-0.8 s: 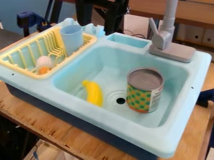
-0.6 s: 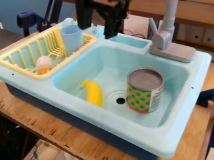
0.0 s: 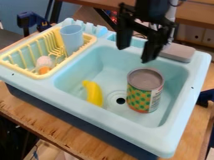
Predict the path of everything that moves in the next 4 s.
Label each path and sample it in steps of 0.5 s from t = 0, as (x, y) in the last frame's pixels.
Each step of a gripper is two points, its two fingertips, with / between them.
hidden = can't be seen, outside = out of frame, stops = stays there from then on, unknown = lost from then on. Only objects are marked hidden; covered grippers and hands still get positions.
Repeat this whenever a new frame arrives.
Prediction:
green and yellow patterned can: (145, 90) (145, 90) (145, 90) (145, 90) (139, 86) (133, 82) (126, 78) (119, 75) (111, 71)
black robot gripper: (123, 48)/(145, 62) (140, 65)/(163, 81) (145, 77)/(166, 96) (142, 79)/(161, 98) (133, 71)/(151, 88) (126, 66)/(142, 84) (118, 61)/(133, 79) (107, 58)/(123, 75) (96, 56)/(114, 71)

